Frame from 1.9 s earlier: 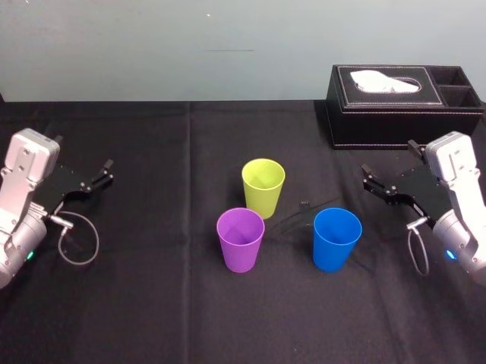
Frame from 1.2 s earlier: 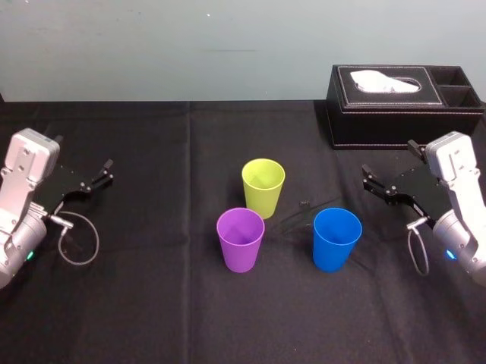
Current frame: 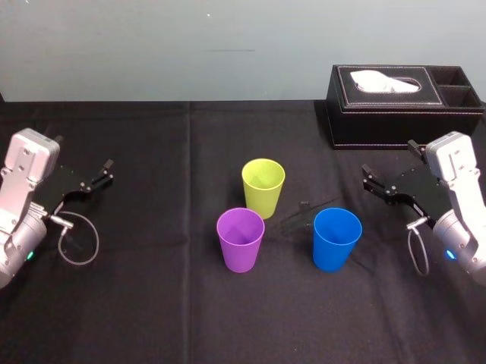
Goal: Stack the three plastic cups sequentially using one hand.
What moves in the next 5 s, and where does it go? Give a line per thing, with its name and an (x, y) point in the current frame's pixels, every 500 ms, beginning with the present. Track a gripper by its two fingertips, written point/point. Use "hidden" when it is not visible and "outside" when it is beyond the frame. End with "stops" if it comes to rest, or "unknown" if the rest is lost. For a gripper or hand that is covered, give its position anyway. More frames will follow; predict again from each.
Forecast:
robot's right gripper: (365, 166)/(407, 145) (372, 164)/(415, 141) (387, 179)/(428, 150) (387, 209)/(423, 175) (378, 236)/(409, 199) (366, 257)/(393, 219) (348, 263)/(374, 228) (334, 261)/(360, 227) (323, 257)/(350, 224) (318, 252)/(345, 220) (321, 248)/(342, 223)

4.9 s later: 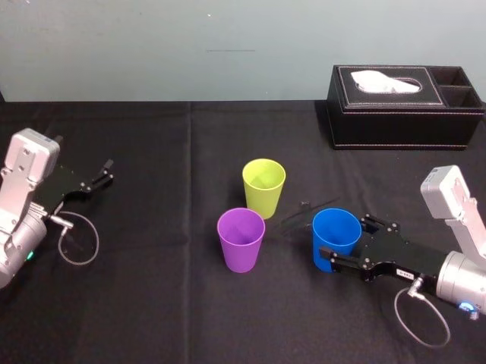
blue plastic cup: (335, 239) (335, 230) (336, 221) (317, 195) (293, 165) (277, 147) (273, 150) (269, 152) (267, 156) (268, 161) (266, 173)
robot's right gripper: (320, 249)/(343, 222) (321, 247)/(341, 224) (321, 237)/(342, 213) (312, 189)/(336, 166) (282, 157)/(307, 134) (258, 154)/(282, 131) (253, 152)/(276, 130) (252, 157)/(275, 135) (253, 164)/(275, 143) (255, 170)/(277, 149) (253, 171)/(279, 147)

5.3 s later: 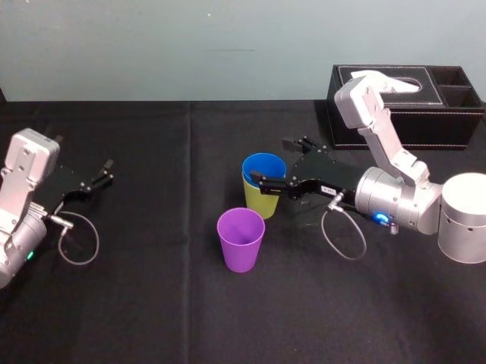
robot's right gripper: (251, 174)/(282, 145) (251, 173)/(282, 144) (276, 185)/(306, 152) (280, 233)/(307, 197) (267, 258)/(291, 221) (256, 261)/(280, 224) (244, 261)/(269, 224) (236, 256)/(260, 221) (228, 255)/(252, 221) (229, 253)/(251, 222) (231, 250)/(249, 224)

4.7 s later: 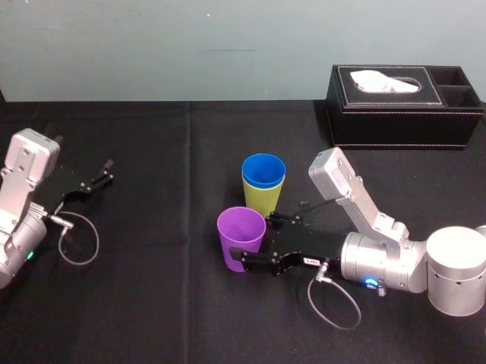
purple plastic cup: (241, 237) (241, 237) (252, 220) (268, 180) (275, 149) (272, 146) (270, 146) (267, 155) (265, 168) (264, 177) (264, 177)
robot's right gripper: (230, 251)/(249, 224) (231, 250)/(249, 224) (242, 232)/(261, 208) (257, 190)/(279, 166) (263, 158)/(286, 136) (259, 155)/(282, 134) (257, 154)/(279, 134) (256, 158)/(278, 139) (255, 159)/(279, 138) (253, 162)/(283, 136) (259, 159)/(290, 132)

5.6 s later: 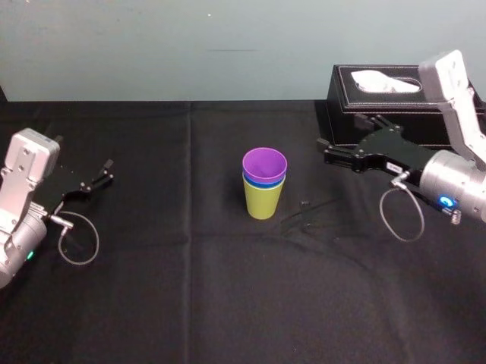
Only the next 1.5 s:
robot's right gripper: (318, 142)/(353, 121) (341, 155)/(377, 136) stops

